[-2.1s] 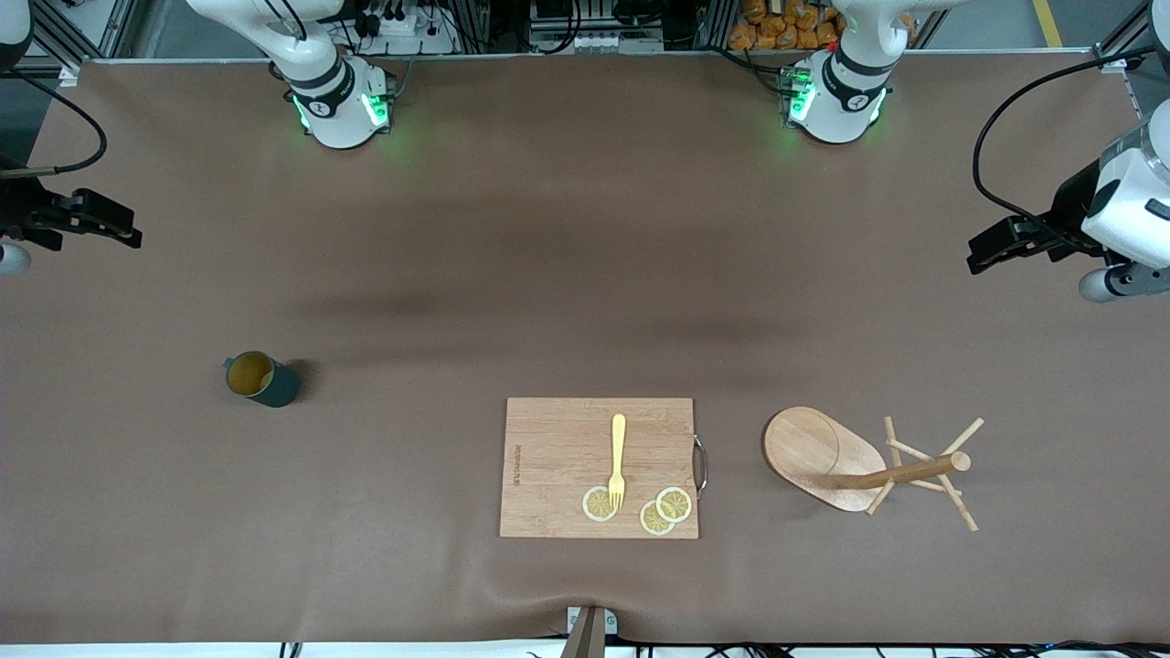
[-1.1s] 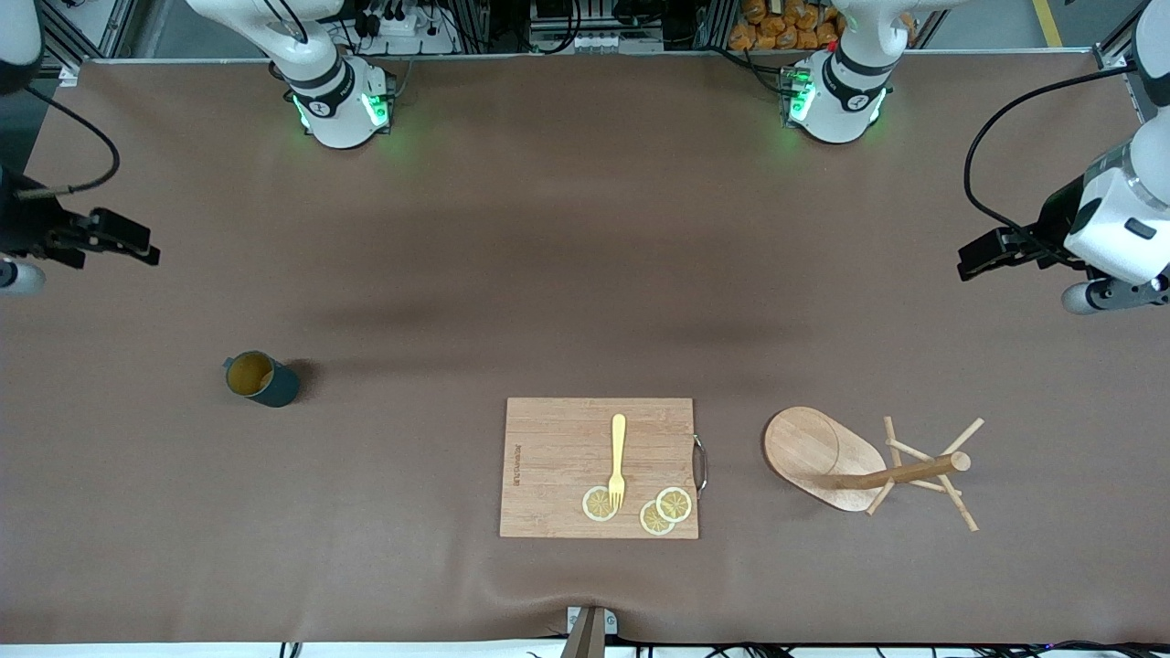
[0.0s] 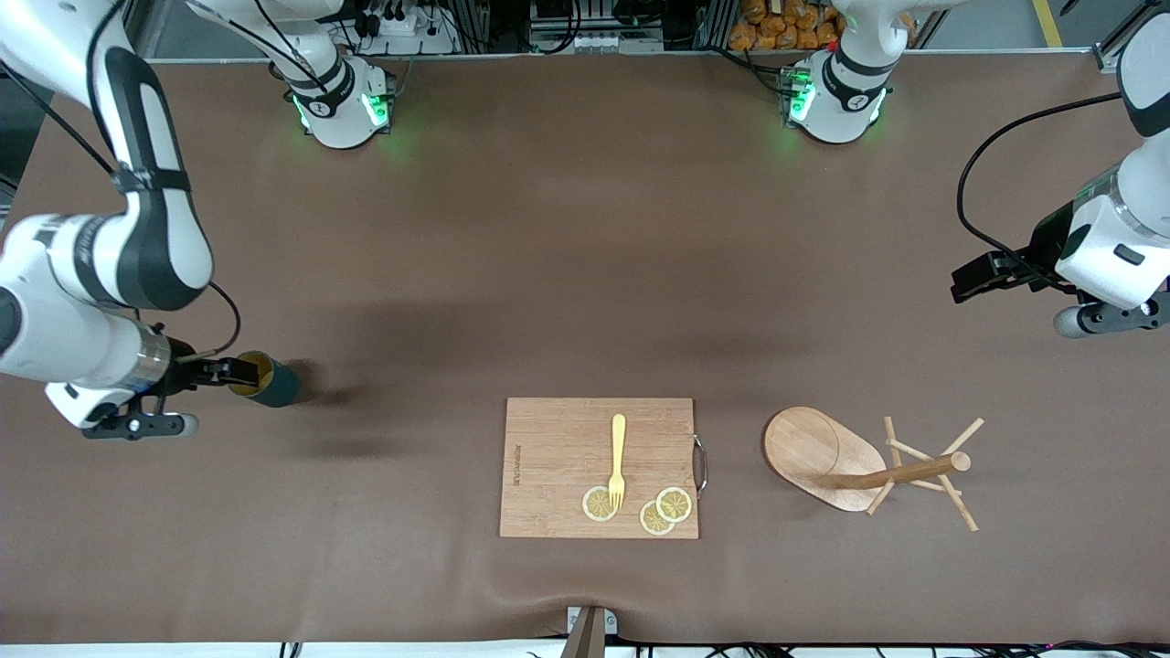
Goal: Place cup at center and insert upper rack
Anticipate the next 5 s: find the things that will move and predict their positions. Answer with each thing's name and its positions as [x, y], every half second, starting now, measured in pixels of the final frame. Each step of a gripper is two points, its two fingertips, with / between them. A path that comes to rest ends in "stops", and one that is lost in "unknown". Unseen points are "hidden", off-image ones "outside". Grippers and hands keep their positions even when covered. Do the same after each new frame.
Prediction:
dark teal mug: [261, 378] [261, 378] [261, 378] [262, 378] [264, 379] [270, 384] [321, 391] [409, 371] [491, 325] [566, 276] [605, 233]
robot's right gripper: [198, 384]/[254, 381] [234, 388]/[285, 386] [248, 382]/[296, 381] [259, 377]/[303, 376] [282, 377]/[293, 377] [287, 380]/[290, 380] [333, 388]/[336, 387] [429, 358]/[432, 358] [513, 320]/[515, 320] [582, 265]/[585, 265] [628, 214]/[631, 214]

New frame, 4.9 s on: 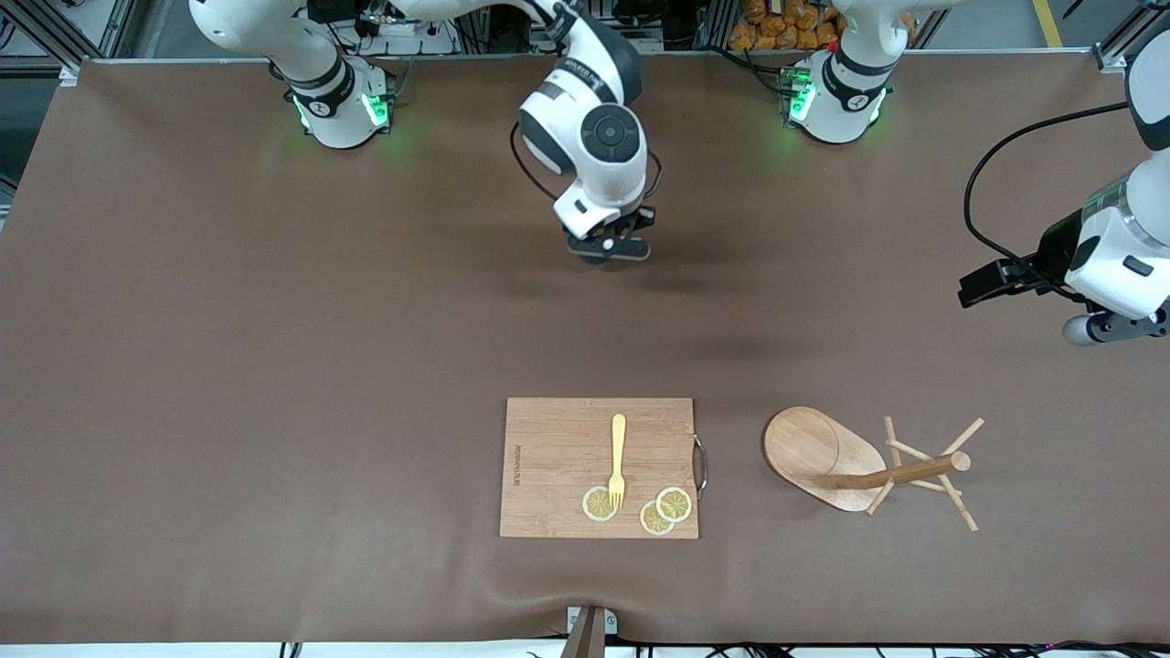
dark teal mug: [600, 238] [619, 219] stops
robot's left gripper: [964, 302]/[1032, 289] [966, 302]/[1034, 289] [967, 302]/[1037, 291] [965, 302]/[1034, 291] [956, 303]/[1026, 293] [956, 304]/[1026, 294] [948, 304]/[1017, 292] [901, 299]/[966, 278] [900, 300]/[962, 275] [894, 296]/[951, 263] [819, 275]/[868, 232]
robot's right gripper: [615, 228]/[618, 228] [638, 207]/[641, 207] [644, 200]/[647, 200] [640, 204]/[646, 204] [636, 207]/[668, 208] [602, 218]/[655, 218] [419, 260]/[482, 266] [159, 306]/[227, 306] [32, 320]/[104, 315] [17, 320]/[91, 316] [29, 324]/[103, 318]

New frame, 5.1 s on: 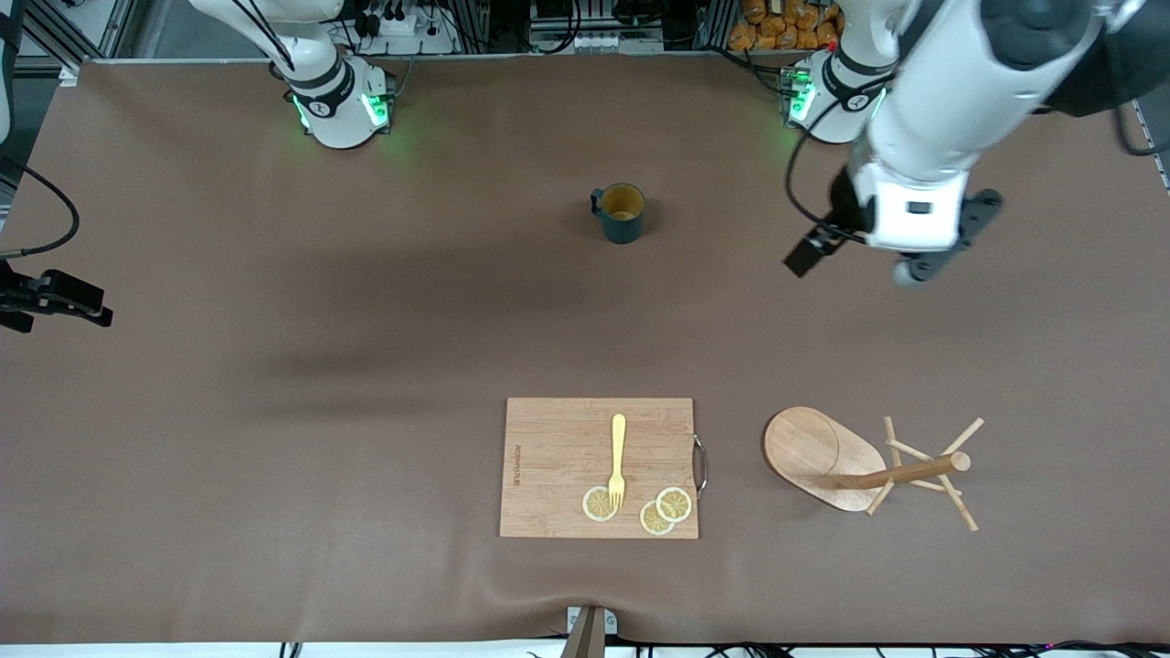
dark teal mug: [620, 212] [620, 212] [620, 212] [620, 212] [620, 212] [620, 212] [620, 212] [620, 212] [618, 214] [609, 220] [599, 227]
robot's left gripper: [798, 270]/[846, 226] [668, 224]/[711, 178] [602, 207]/[633, 161] [569, 208]/[596, 166] [570, 213]/[593, 174] [578, 214]/[597, 174] [581, 214]/[599, 175] [587, 214]/[602, 180] [594, 206]/[600, 194] [594, 205]/[598, 197] [584, 205]/[588, 197]
robot's right gripper: [32, 325]/[106, 320] [48, 328]/[122, 322] [50, 325]/[123, 319] [36, 325]/[112, 319] [24, 325]/[102, 319] [26, 325]/[103, 319] [51, 327]/[122, 327] [58, 319]/[129, 319] stops

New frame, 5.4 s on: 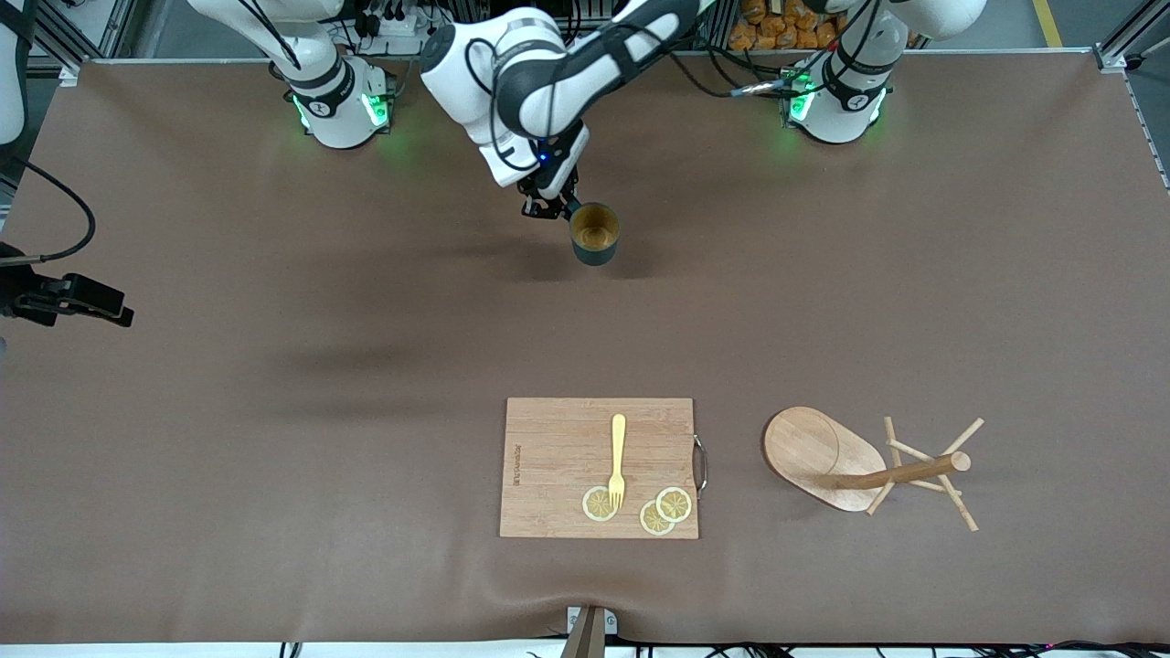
dark teal mug: [592, 232] [636, 270] [679, 308] [722, 346] [761, 383] [801, 419] [834, 445] [842, 435] [851, 424] [861, 422] [871, 423]
robot's left gripper: [570, 215]/[575, 206] [579, 245]/[585, 235] [633, 276]/[640, 265] [718, 312]/[724, 300] [775, 353]/[777, 339] [833, 400]/[829, 383] [859, 421]/[855, 404] [875, 391]/[872, 377] [878, 391]/[875, 379] [882, 394]/[879, 383] [888, 393]/[885, 383]

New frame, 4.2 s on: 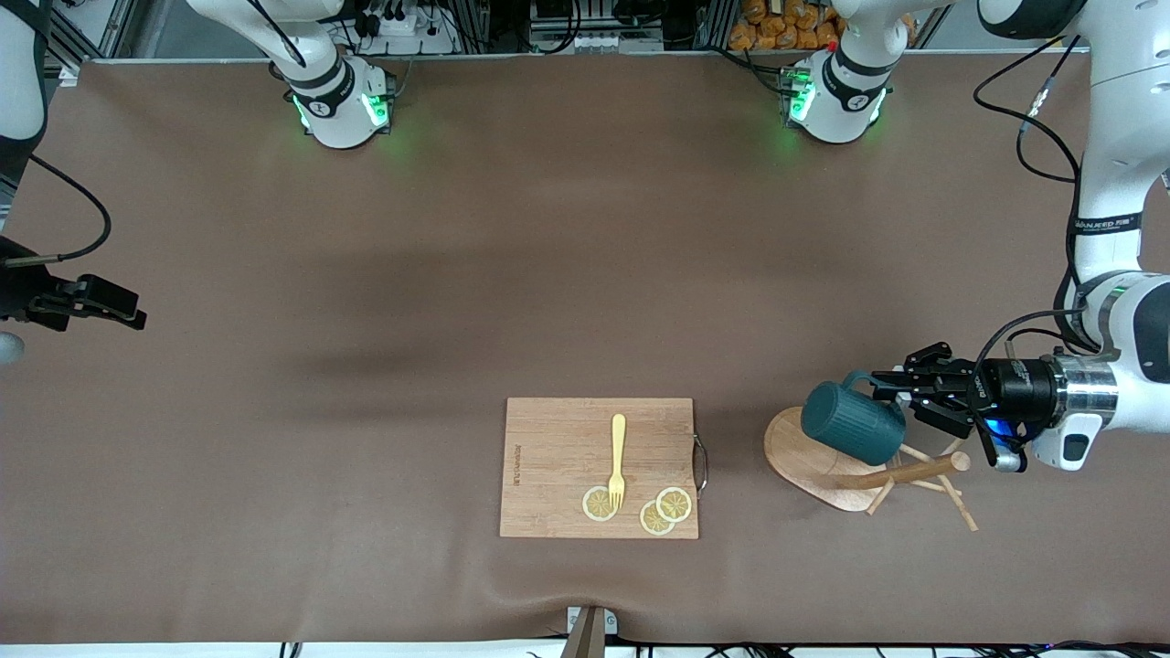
dark teal mug: [854, 420] [864, 423] [875, 421] [880, 419] [888, 422] [899, 425] [888, 445] [888, 446] [888, 440] [887, 444] [885, 451]
robot's left gripper: [873, 392]/[871, 380] [886, 395]/[883, 384] [892, 390]/[889, 380] [900, 388]/[897, 378] [906, 391]/[903, 381] [921, 394]/[917, 384] [940, 411]/[924, 371] [972, 396]/[957, 351] [979, 357]/[1001, 322] [975, 311]/[1035, 290] [1021, 272]/[1101, 267]
robot's right gripper: [69, 324]/[140, 322] [60, 325]/[133, 323] [58, 324]/[131, 323] [55, 312]/[129, 313] [64, 308]/[136, 308] [77, 303]/[147, 303] [91, 299]/[158, 298] [93, 298]/[160, 297] [93, 299]/[160, 298] [87, 308]/[155, 308] [82, 312]/[151, 312]

